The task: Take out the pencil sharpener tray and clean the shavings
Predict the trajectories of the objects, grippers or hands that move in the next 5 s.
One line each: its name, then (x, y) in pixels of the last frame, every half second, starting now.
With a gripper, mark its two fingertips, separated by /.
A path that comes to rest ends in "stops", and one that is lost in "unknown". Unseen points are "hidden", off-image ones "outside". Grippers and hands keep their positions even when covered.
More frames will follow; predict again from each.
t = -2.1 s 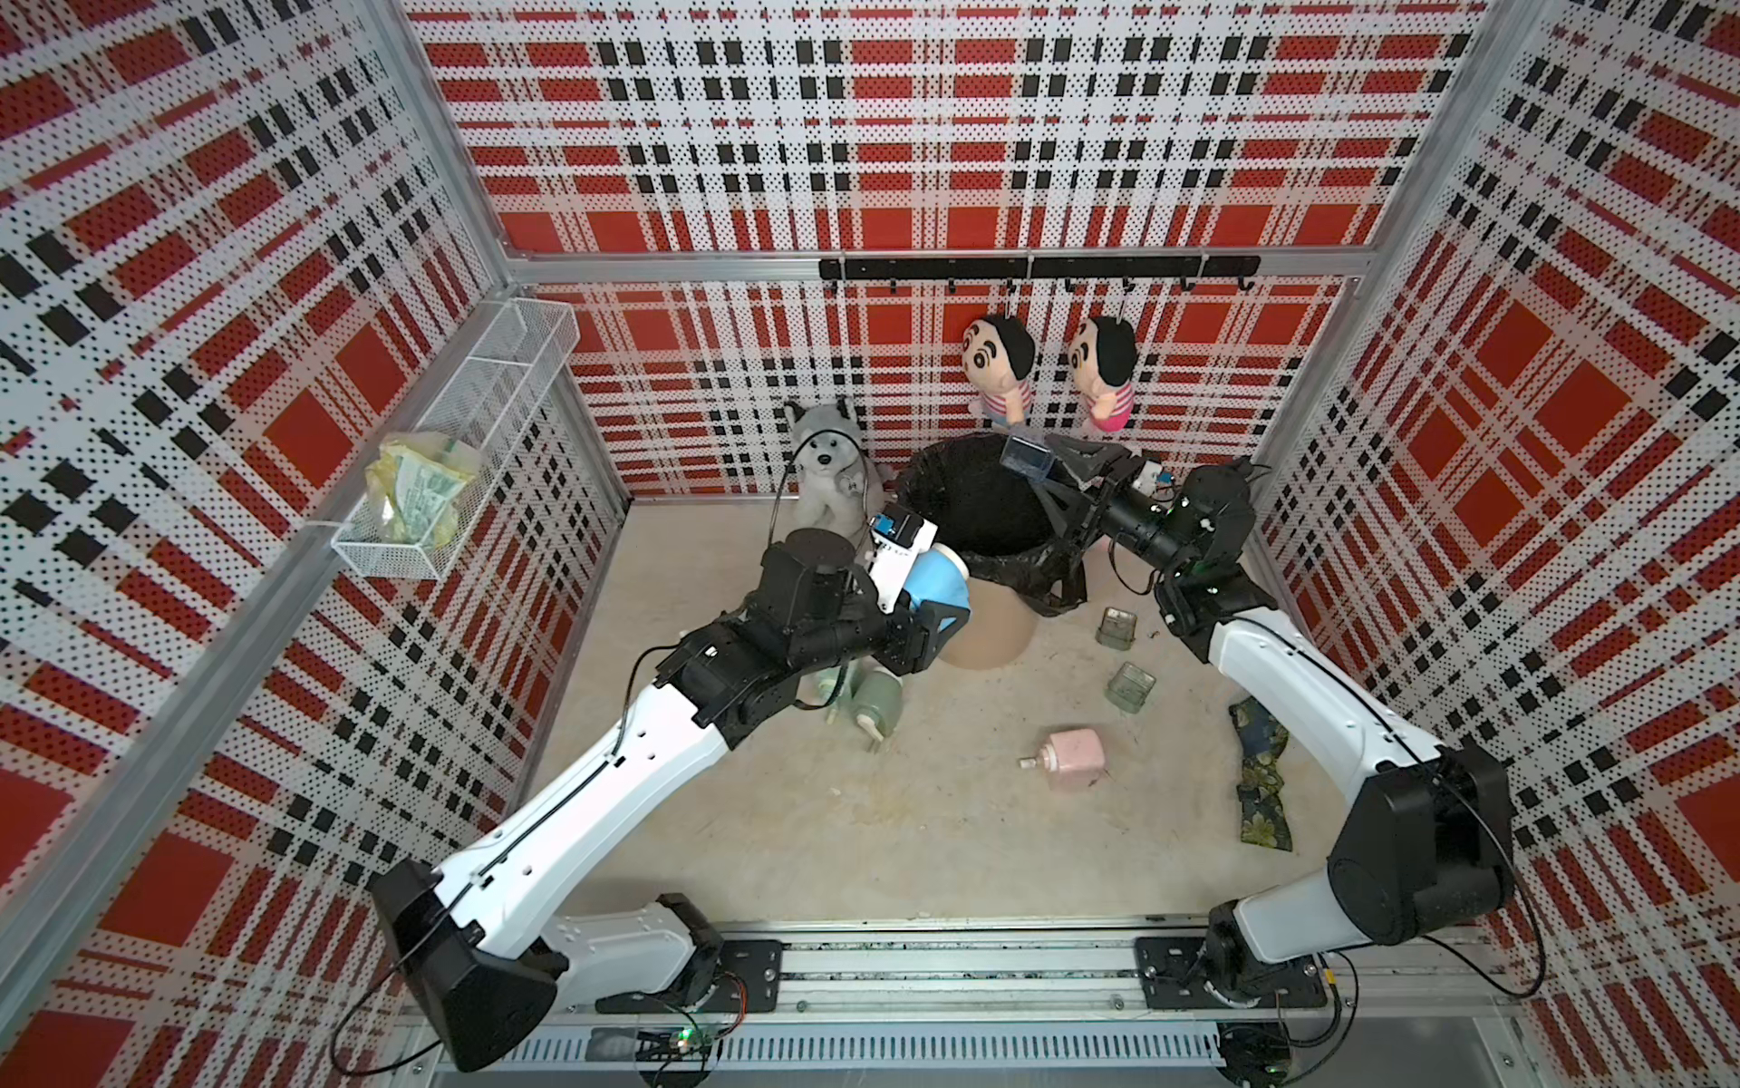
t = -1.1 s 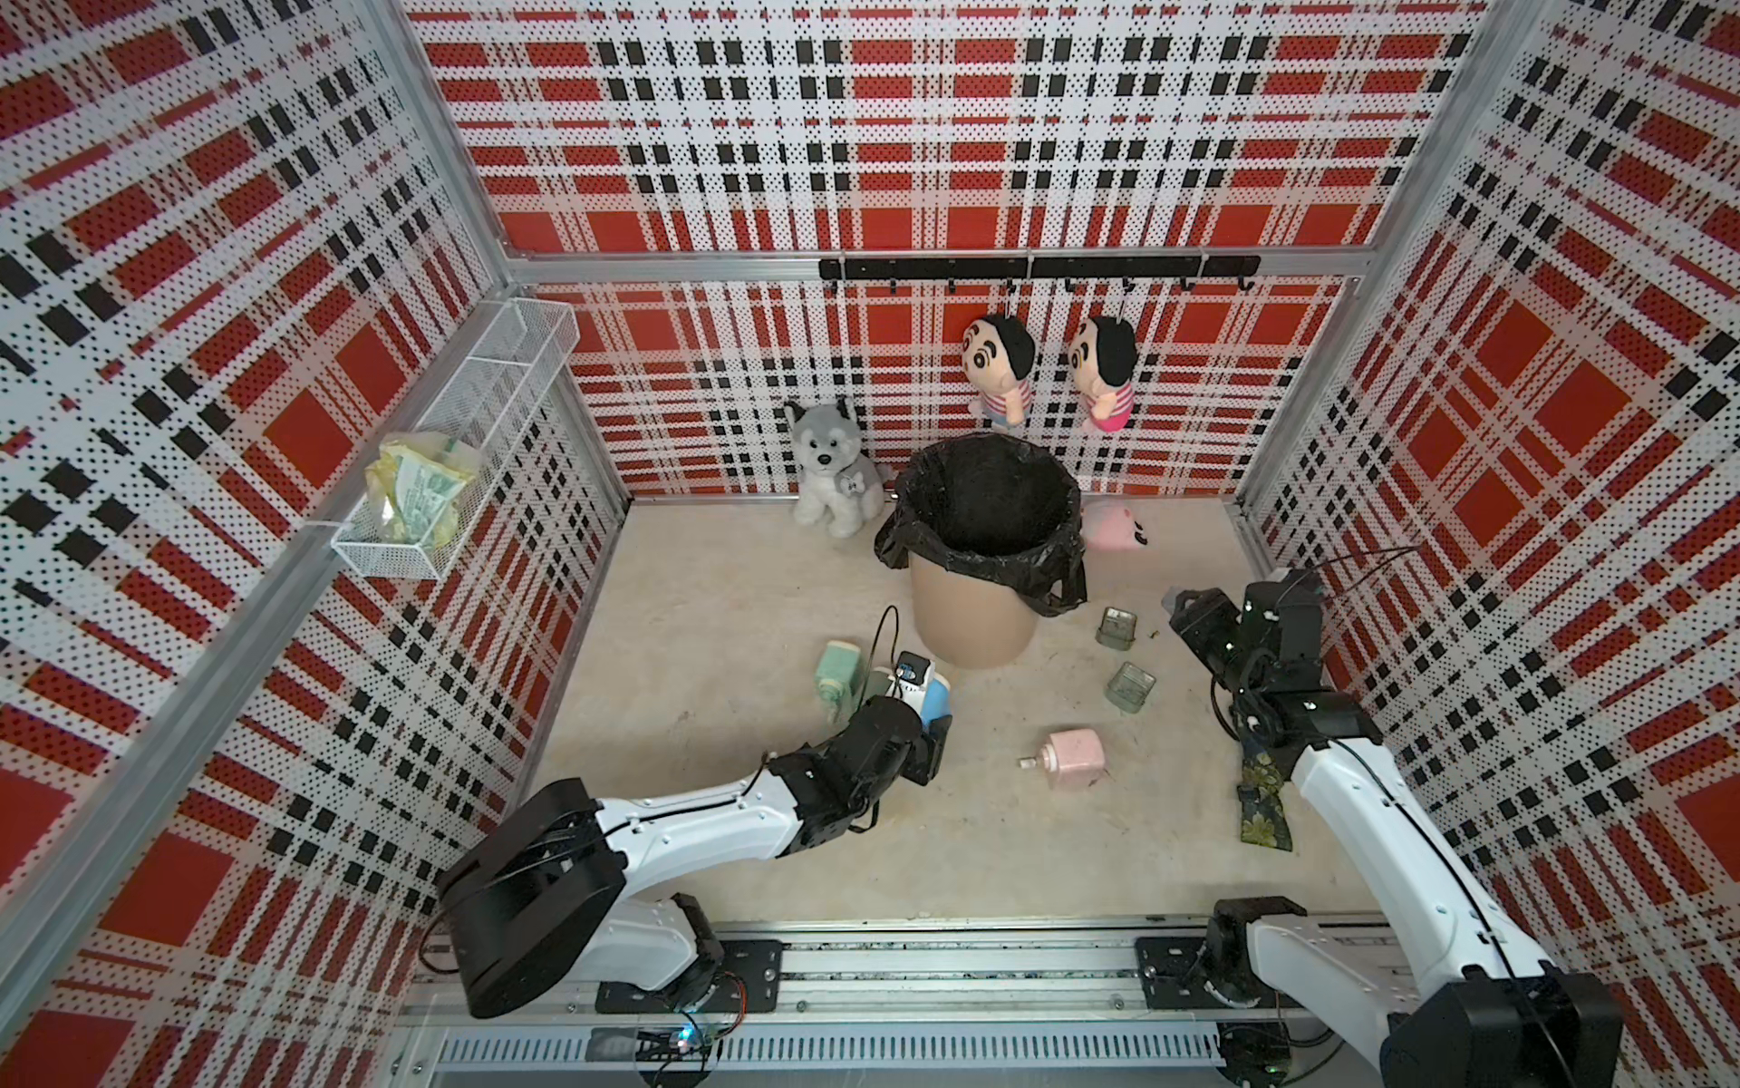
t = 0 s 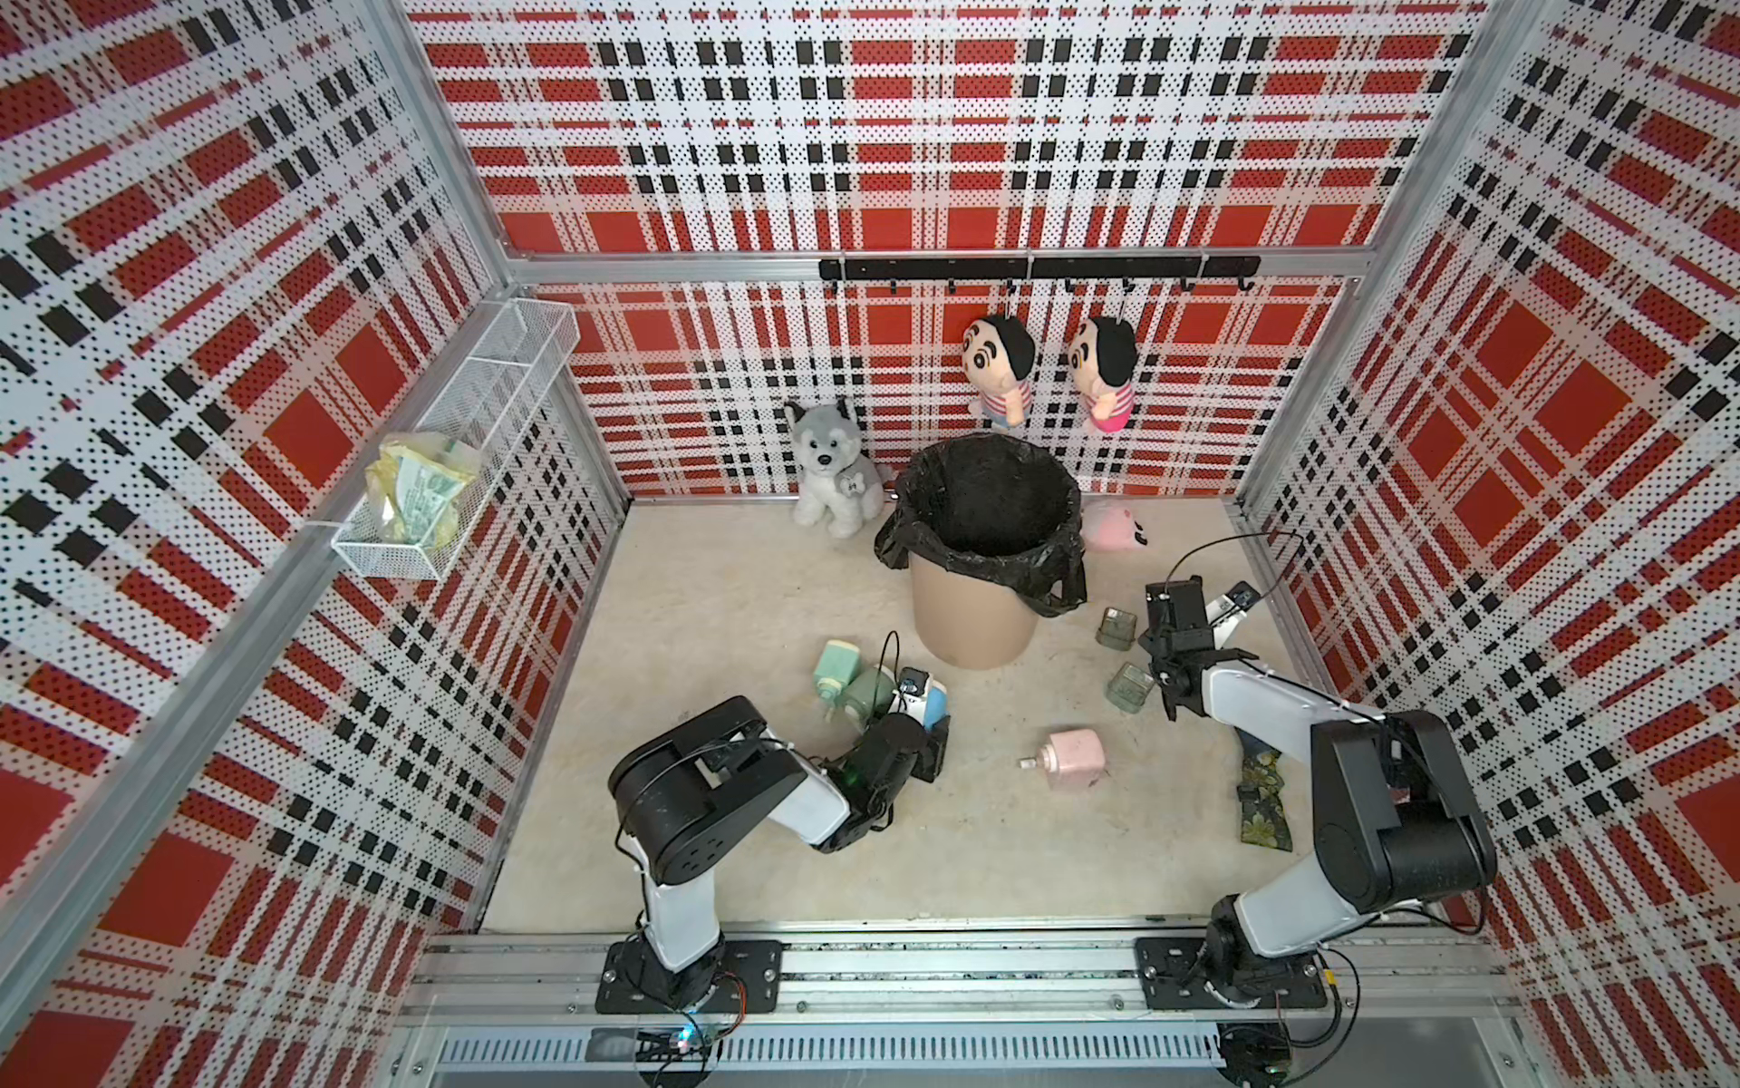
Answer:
robot's left gripper: (909, 708)/(946, 721) (911, 704)/(947, 716) (910, 703)/(947, 715) (907, 705)/(944, 717) (895, 701)/(956, 721) (897, 688)/(964, 713) (985, 700)/(1044, 746) (1032, 704)/(1083, 753) (1055, 714)/(1101, 762) (1074, 730)/(1119, 781) (1061, 755)/(1106, 803)

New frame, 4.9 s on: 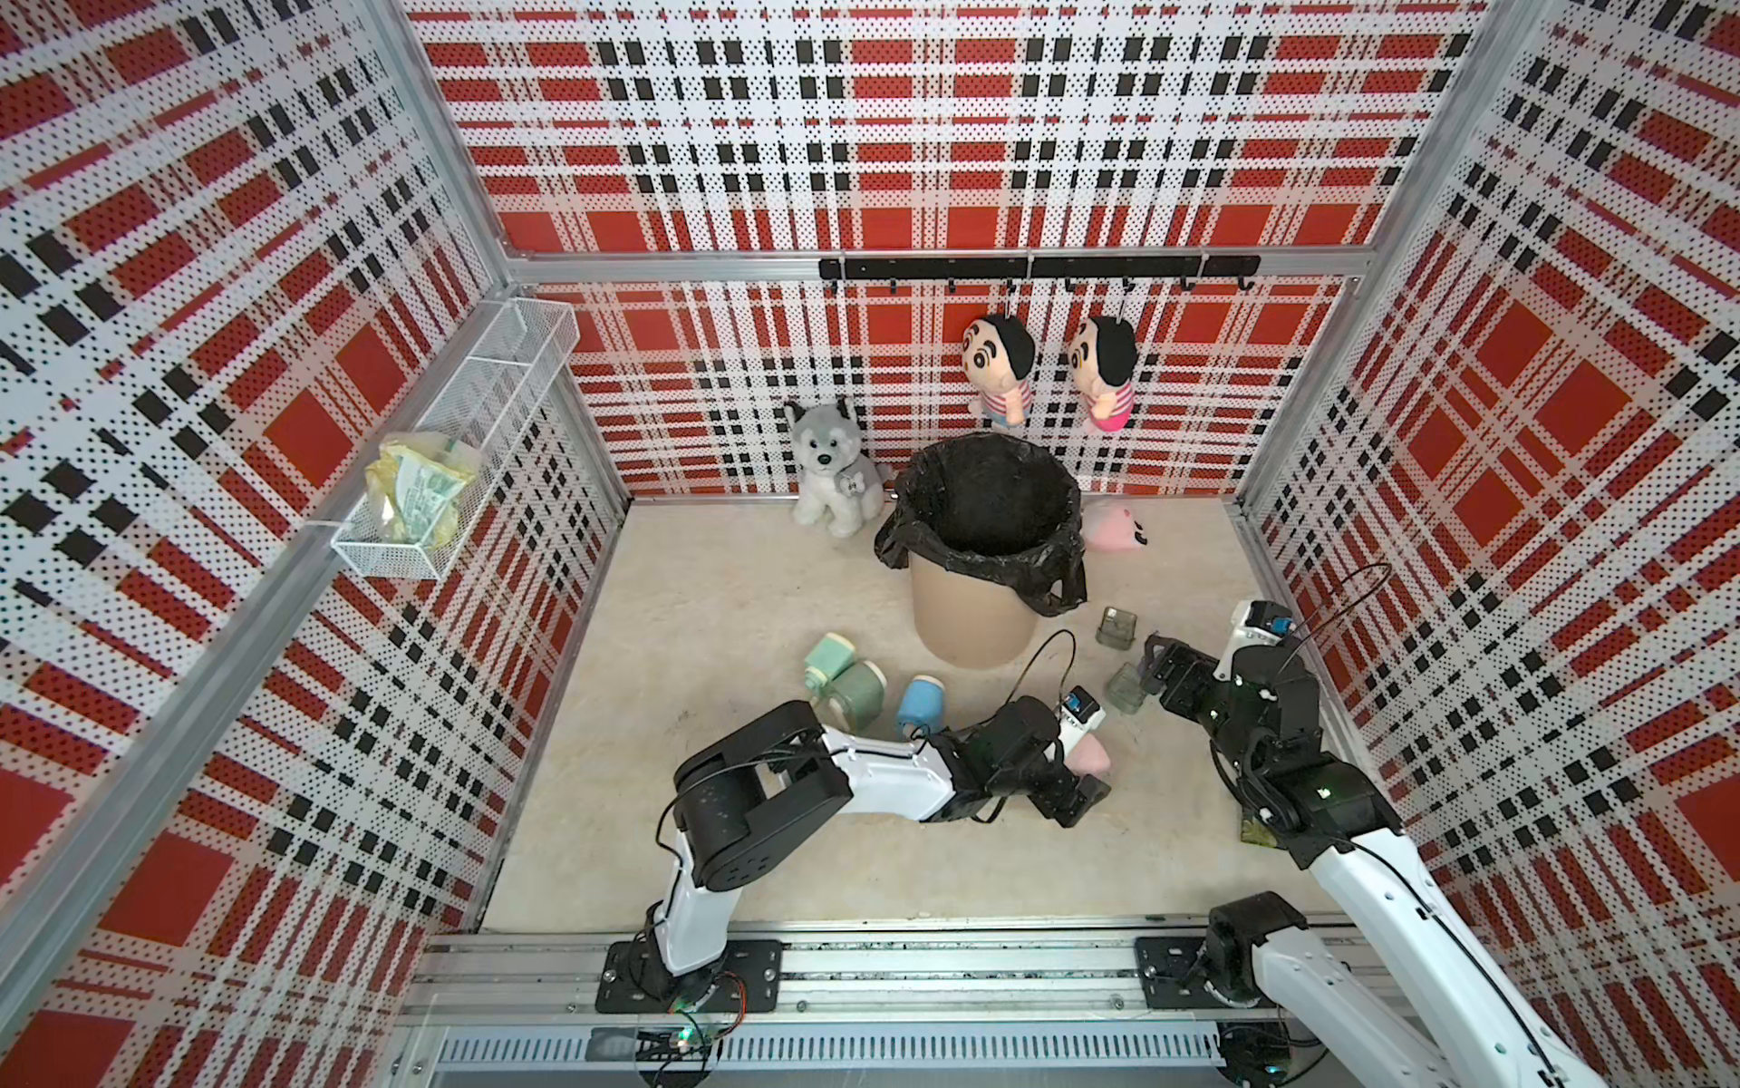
pink pencil sharpener: (1077, 759) (1077, 762) (1078, 762) (1079, 762) (1079, 761) (1079, 759) (1077, 744) (1071, 707) (949, 582) stops
robot's left gripper: (1066, 750)/(1108, 796) (1048, 751)/(1099, 800) (1053, 754)/(1100, 798) (1056, 759)/(1095, 796) (1059, 756)/(1098, 793) (1066, 756)/(1096, 784) (1063, 755)/(1092, 787) (1049, 703)/(1083, 741) (939, 595)/(977, 623) (958, 589)/(984, 620) (959, 594)/(980, 625)
robot's right gripper: (1150, 641)/(1209, 666) (1152, 647)/(1212, 672) (1154, 654)/(1216, 679) (1152, 656)/(1213, 680) (1149, 658)/(1210, 681) (1149, 658)/(1210, 681) (1138, 643)/(1196, 665) (1097, 553)/(1149, 563) (1057, 499)/(1085, 488) (1028, 570)/(1023, 539) (993, 623)/(984, 582)

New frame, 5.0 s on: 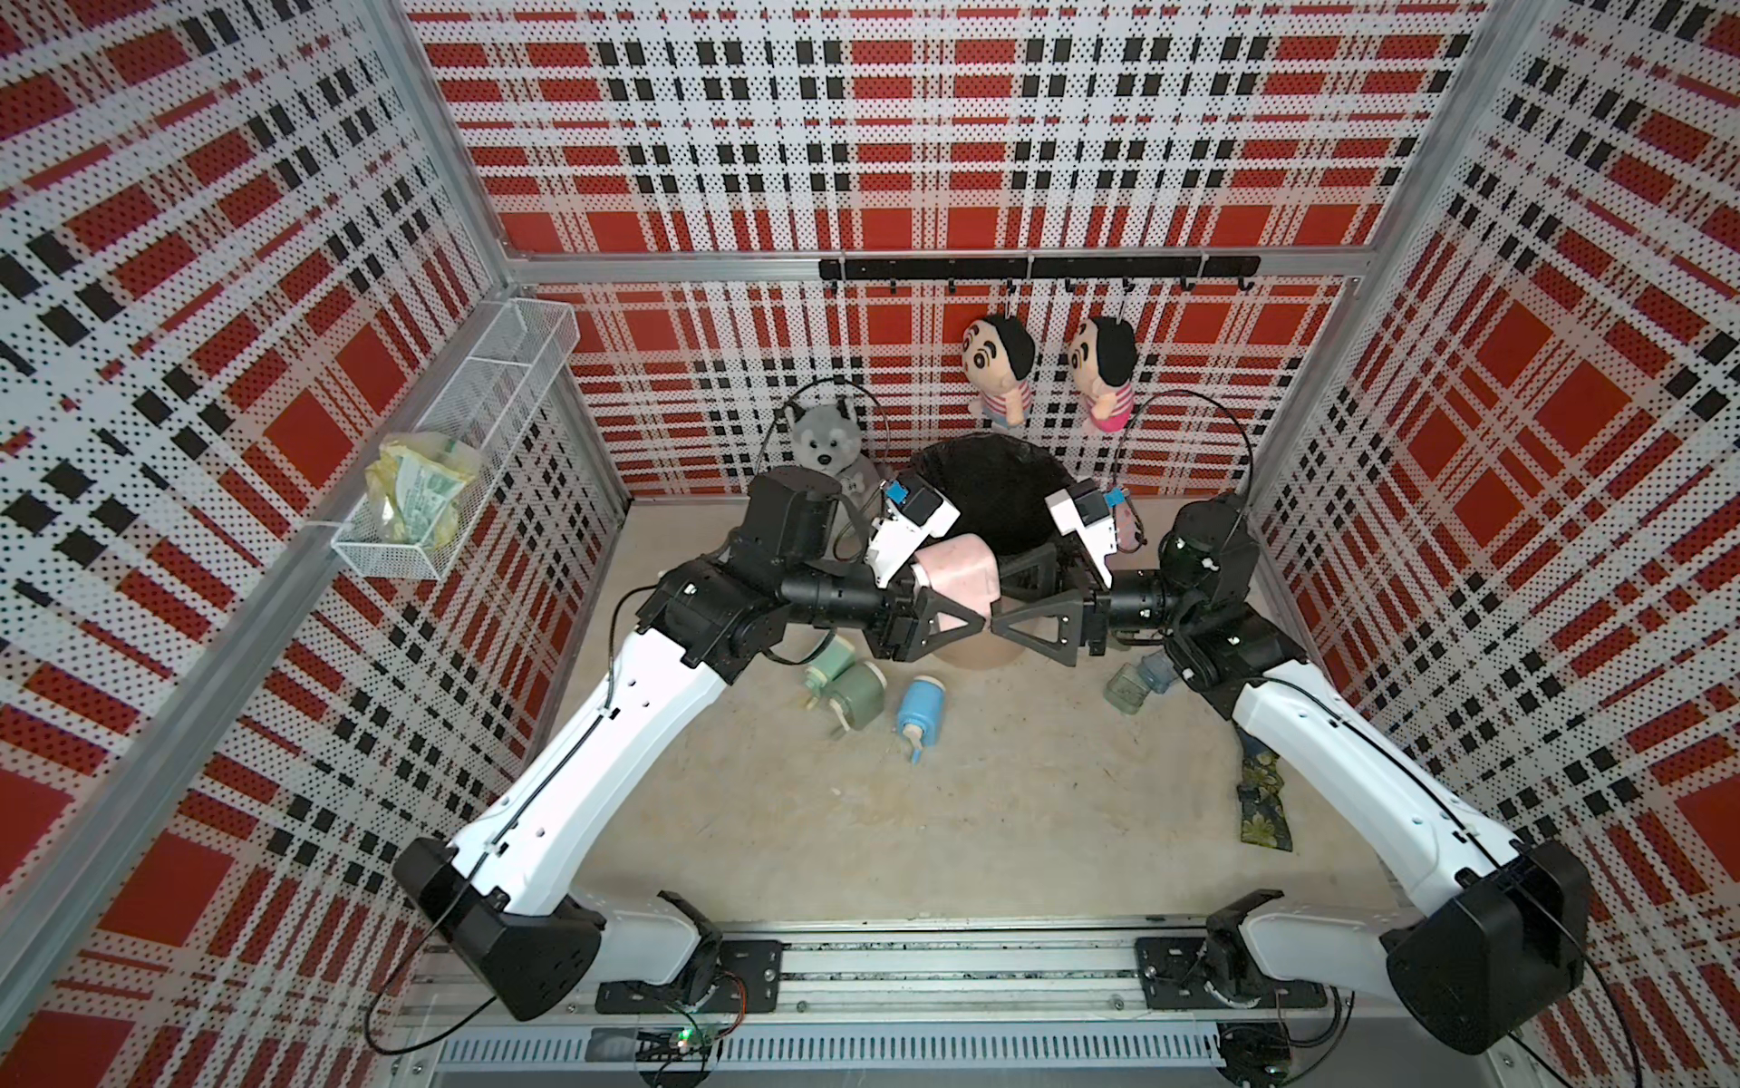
pink pencil sharpener: (952, 577) (952, 577) (949, 577) (946, 577) (946, 574) (942, 568) (938, 563) (930, 549) (905, 539) (964, 585) (997, 609)
translucent pink tray: hidden hidden hidden hidden hidden hidden (1006, 571) (1017, 528) (1022, 484) (1023, 472) (1029, 465)
robot's left gripper: (959, 594)/(980, 625) (961, 597)/(980, 628) (961, 598)/(978, 628) (960, 599)/(977, 629) (959, 598)/(976, 628) (957, 589)/(974, 620) (950, 583)/(968, 612) (936, 569)/(960, 597) (902, 552)/(938, 577) (950, 593)/(988, 622) (985, 616)/(1024, 645)
robot's right gripper: (993, 623)/(984, 582) (988, 622)/(975, 586) (987, 626)/(974, 594) (982, 622)/(969, 594) (982, 620)/(969, 592) (1010, 594)/(997, 568) (1028, 573)/(1016, 551) (1037, 532)/(1032, 521) (1036, 484)/(1041, 490) (1040, 462)/(1038, 486) (1044, 458)/(1036, 493)

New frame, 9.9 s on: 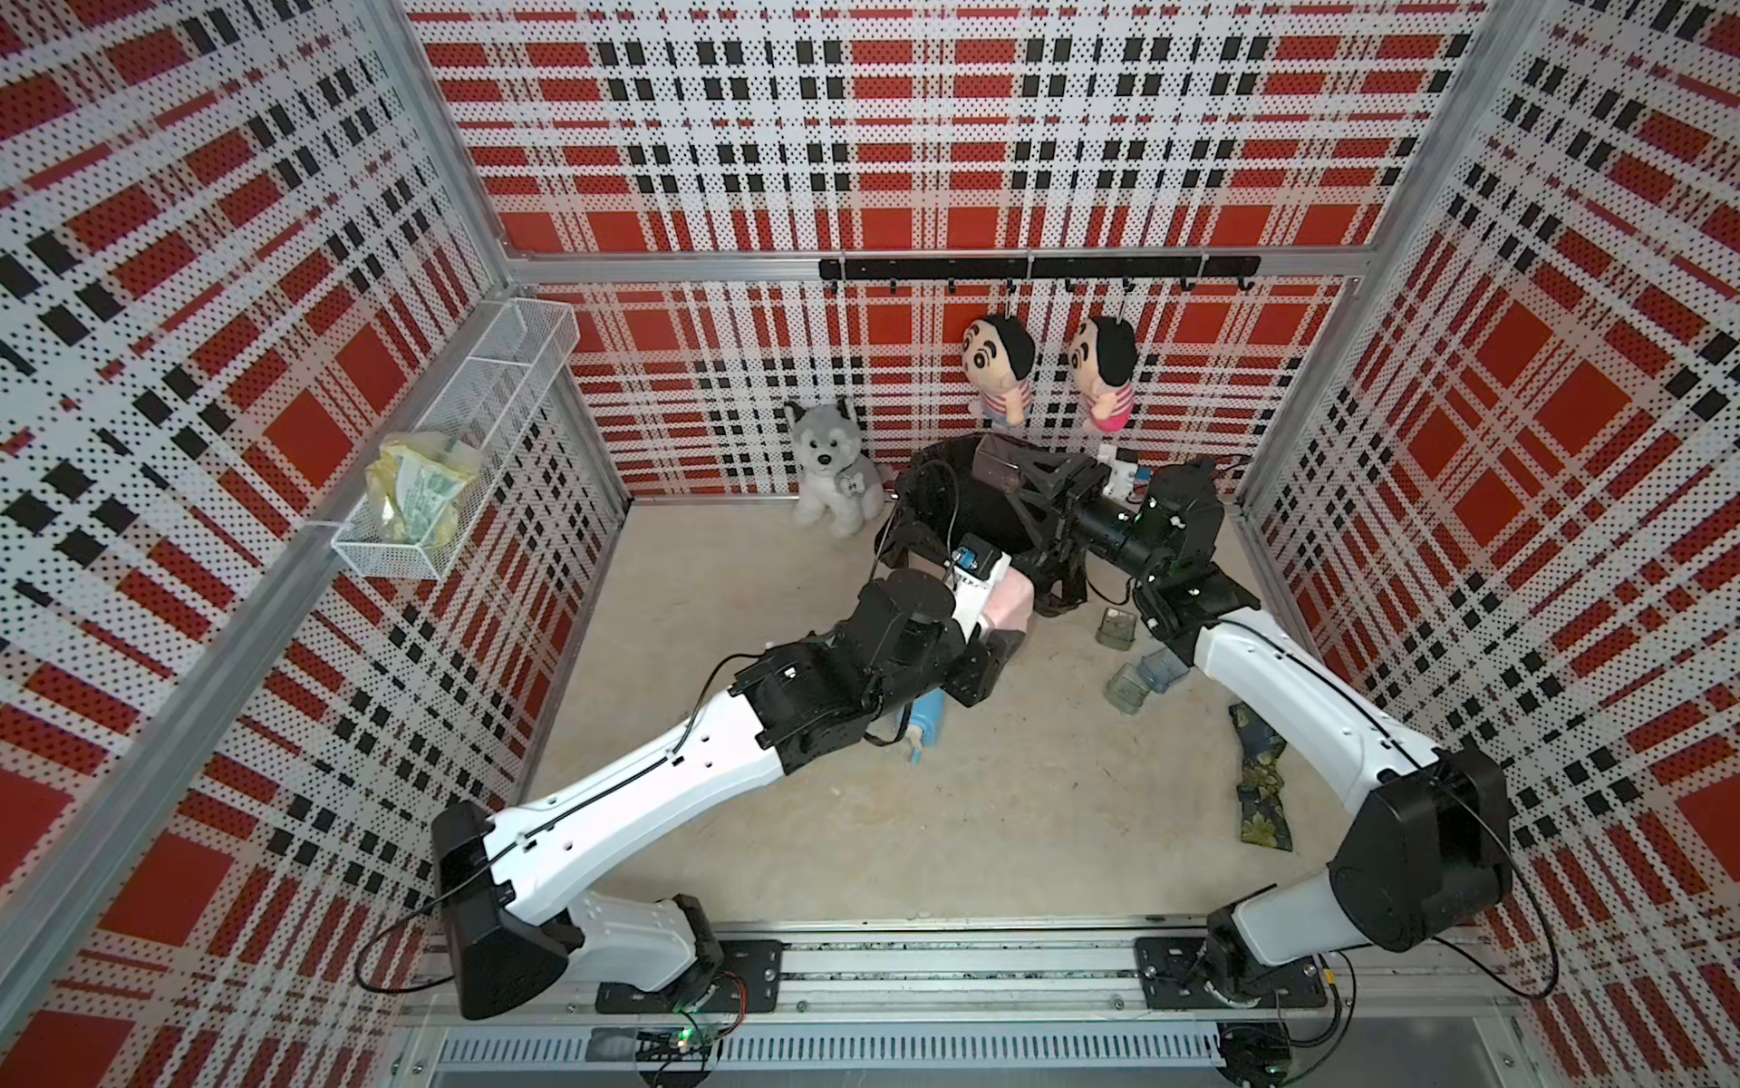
pink pencil sharpener: (1000, 601) (1000, 601) (1000, 601) (1000, 601) (995, 613) (990, 628) (993, 631) (997, 674) (988, 710) (987, 732) (990, 741)
translucent pink tray: (1000, 462) (1003, 494) (1008, 481) (1015, 467) (1039, 466) (1060, 468) (1027, 495) (1097, 495) (1131, 523) (1148, 544) (1149, 559)
robot's left gripper: (978, 612)/(1020, 639) (978, 612)/(1020, 639) (978, 612)/(1020, 639) (978, 611)/(1020, 639) (977, 614)/(1019, 641) (968, 637)/(1009, 664) (975, 637)/(1016, 663) (980, 683)/(1018, 706) (973, 713)/(1011, 734) (972, 744)/(1008, 764) (973, 749)/(1008, 767)
robot's right gripper: (1016, 454)/(1010, 489) (1016, 491)/(1012, 529) (1028, 449)/(1016, 491) (1040, 442)/(1023, 484) (1038, 432)/(1037, 469) (1061, 460)/(1091, 478) (1018, 496)/(1057, 496) (1081, 476)/(1125, 479) (1115, 522)/(1159, 527) (1147, 543)/(1192, 548) (1136, 568)/(1181, 572)

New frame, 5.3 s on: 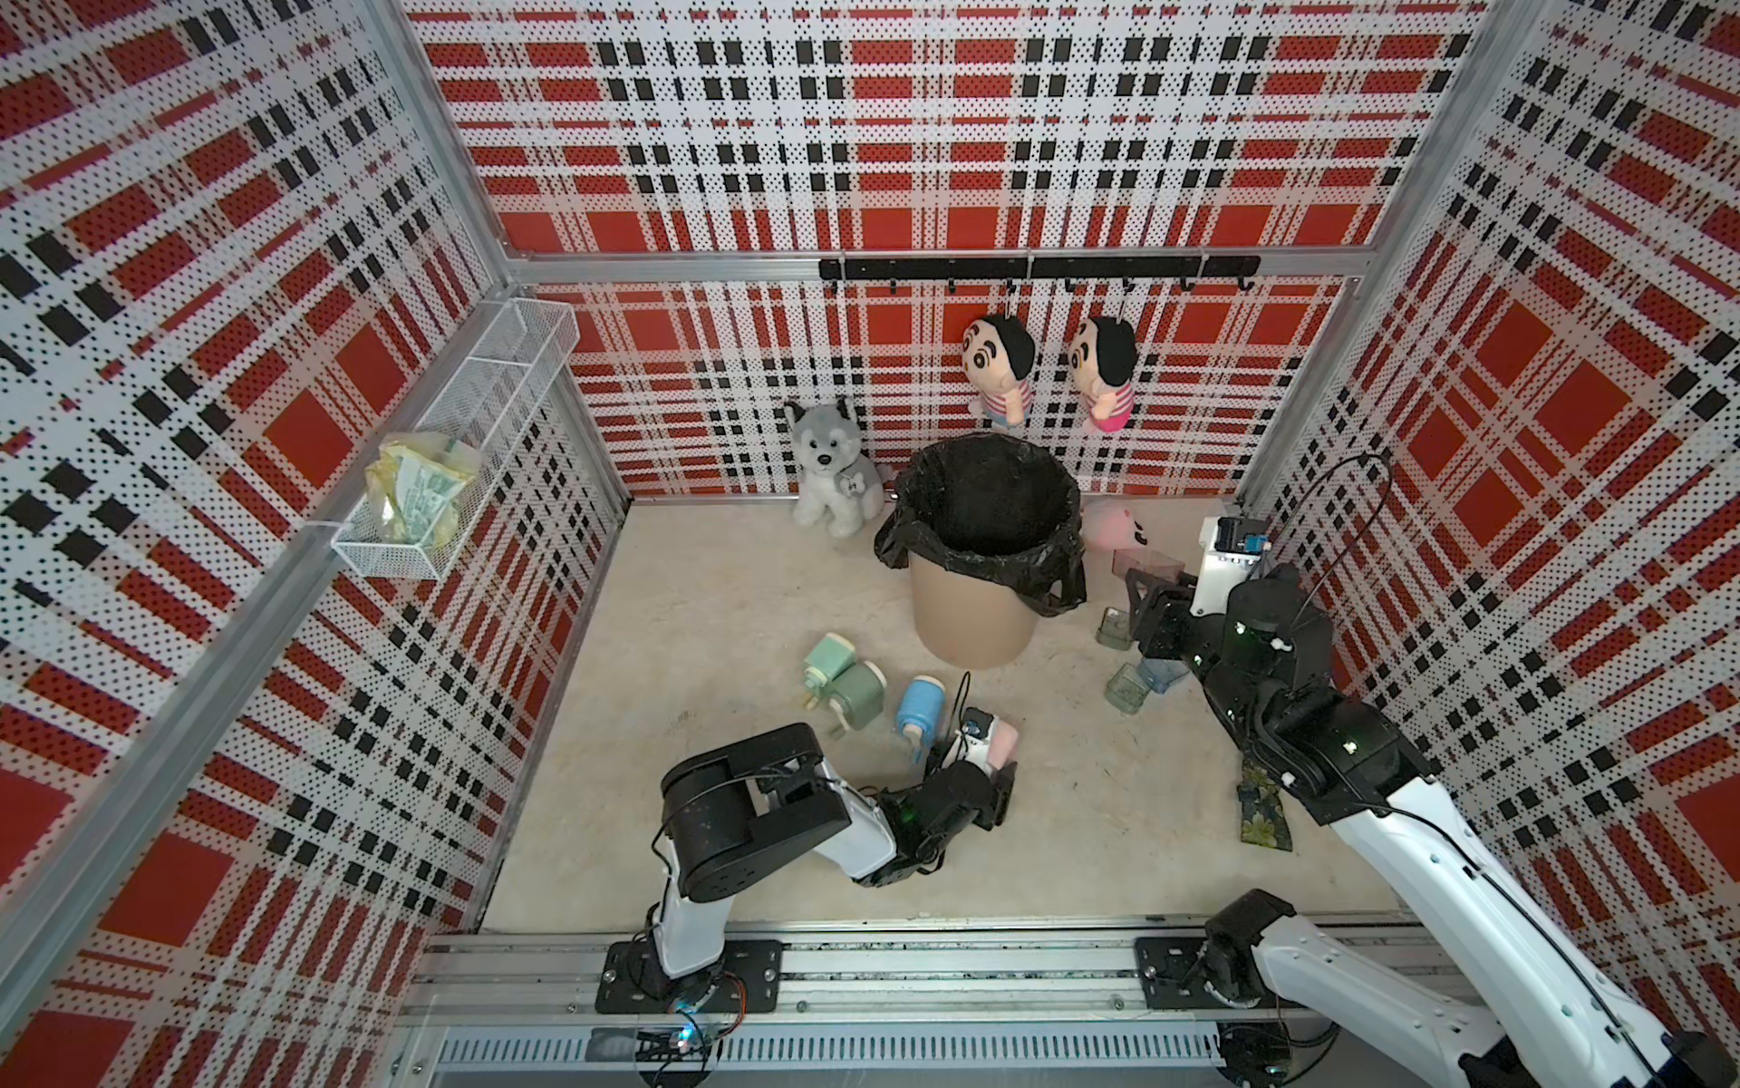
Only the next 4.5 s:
translucent pink tray: (1145, 568) (1136, 590) (1123, 638) (1087, 677) (1070, 685) stops
robot's left gripper: (970, 746)/(1014, 768) (959, 737)/(1018, 765) (948, 714)/(1016, 746) (891, 681)/(962, 700) (882, 679)/(952, 697) (873, 677)/(943, 693) (852, 660)/(925, 671) (709, 613)/(786, 586) (655, 672)/(731, 653) (657, 687)/(728, 669)
robot's right gripper: (1134, 573)/(1179, 578) (1128, 593)/(1172, 597) (1117, 648)/(1159, 655) (1072, 679)/(1111, 687) (1053, 685)/(1089, 694) (1046, 684)/(1091, 698) (1043, 658)/(1109, 677) (1053, 626)/(1131, 624) (1149, 650)/(1230, 661) (1148, 663)/(1226, 673)

